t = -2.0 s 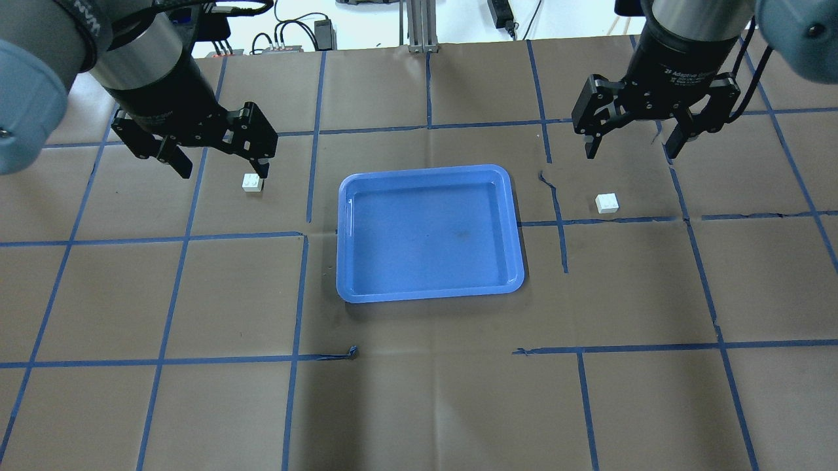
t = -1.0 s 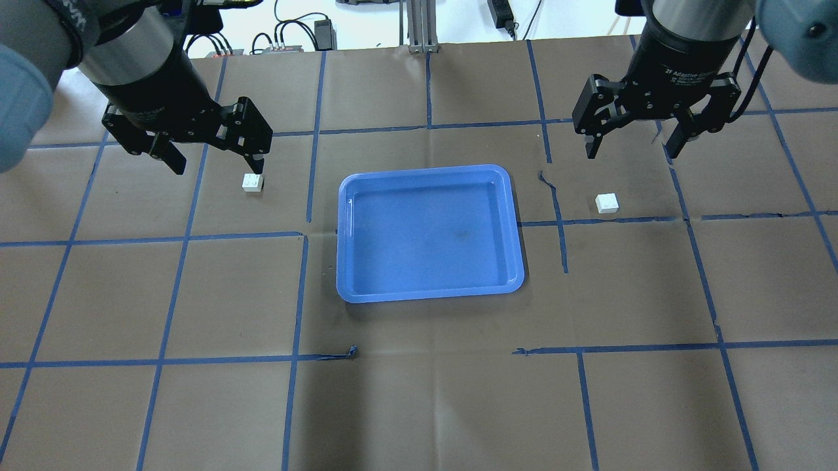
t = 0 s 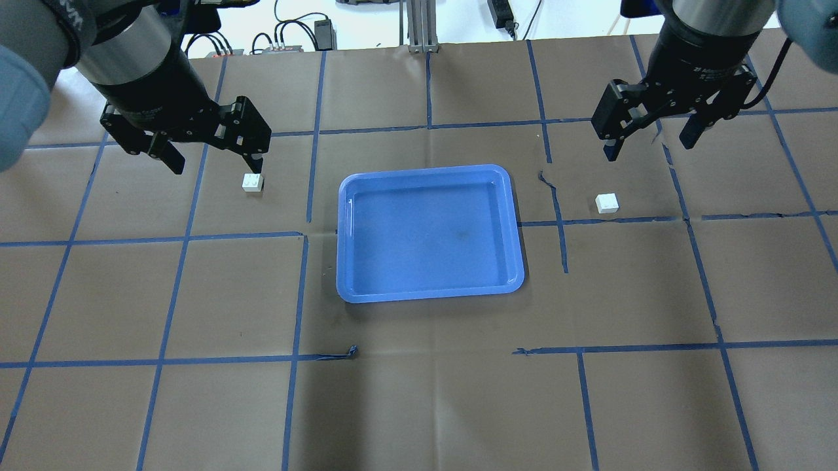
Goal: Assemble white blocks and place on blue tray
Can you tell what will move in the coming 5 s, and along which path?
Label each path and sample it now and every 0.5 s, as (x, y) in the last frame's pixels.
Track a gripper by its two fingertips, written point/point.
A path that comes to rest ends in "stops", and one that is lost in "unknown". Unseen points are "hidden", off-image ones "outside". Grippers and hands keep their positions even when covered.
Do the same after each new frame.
white block: (253, 184) (253, 184) (253, 184) (253, 184) (253, 184) (253, 184) (253, 184) (250, 177) (258, 174) (292, 177) (372, 200)
robot's left gripper: (185, 169)/(256, 167) (185, 162)/(255, 161) (167, 156)/(231, 160) (181, 146)/(231, 152) (213, 159)/(255, 165) (229, 171)/(267, 176) (242, 179)/(261, 181) (243, 172)/(258, 176) (256, 168)/(266, 178) (311, 170)/(315, 185) (377, 191)/(377, 207)
robot's right gripper: (611, 155)/(681, 145) (660, 159)/(706, 126) (700, 149)/(703, 103) (675, 150)/(660, 105) (648, 194)/(637, 150) (626, 219)/(617, 176) (621, 224)/(611, 182) (620, 221)/(610, 180) (619, 222)/(610, 181) (615, 221)/(607, 188) (611, 212)/(606, 195)

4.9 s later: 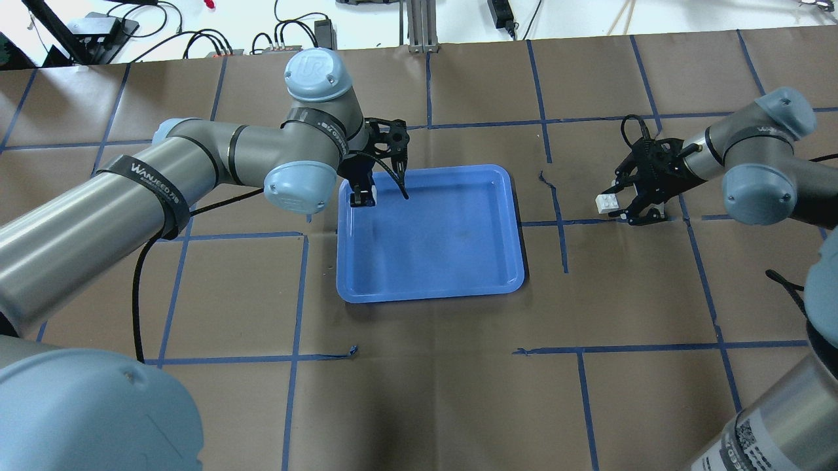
white block: (364, 196) (396, 213) (416, 230) stops
white block: (606, 204) (610, 191) (617, 174) (609, 177) (600, 180) (551, 188) (486, 196) (447, 210) (443, 220) (441, 227) (440, 228)
robot's left gripper: (366, 186)/(366, 201) (400, 203)/(400, 219) (419, 221)/(417, 236) (423, 216)/(421, 239) (415, 187)/(414, 230) (355, 156)/(362, 206) (279, 154)/(306, 207) (216, 150)/(275, 180) (217, 153)/(281, 171) (223, 158)/(286, 175) (224, 162)/(288, 179)
robot's right gripper: (613, 217)/(606, 191) (614, 201)/(610, 184) (620, 185)/(616, 168) (619, 186)/(615, 169) (600, 191)/(596, 174) (551, 200)/(548, 184) (489, 204)/(488, 188) (447, 223)/(447, 206) (445, 234)/(445, 218) stops

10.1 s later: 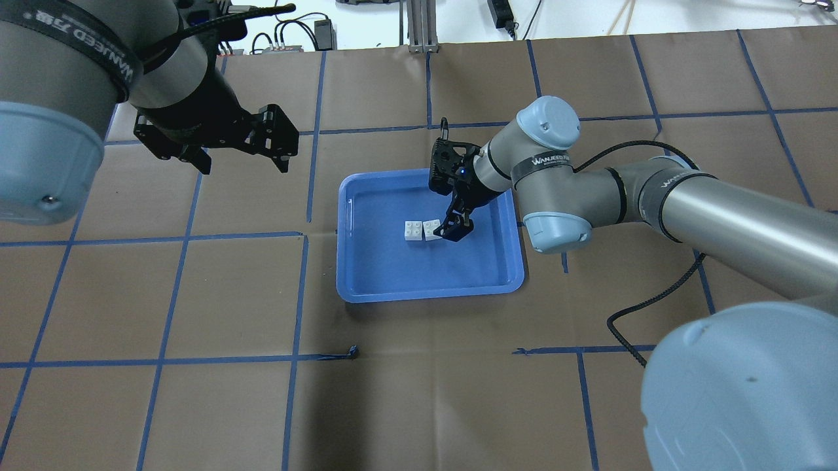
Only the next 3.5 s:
robot's right gripper: (439, 233)/(442, 199) (459, 218)/(473, 180) (503, 193)/(537, 167) (549, 184)/(604, 169) (573, 173)/(642, 169) (584, 162)/(660, 161) stops

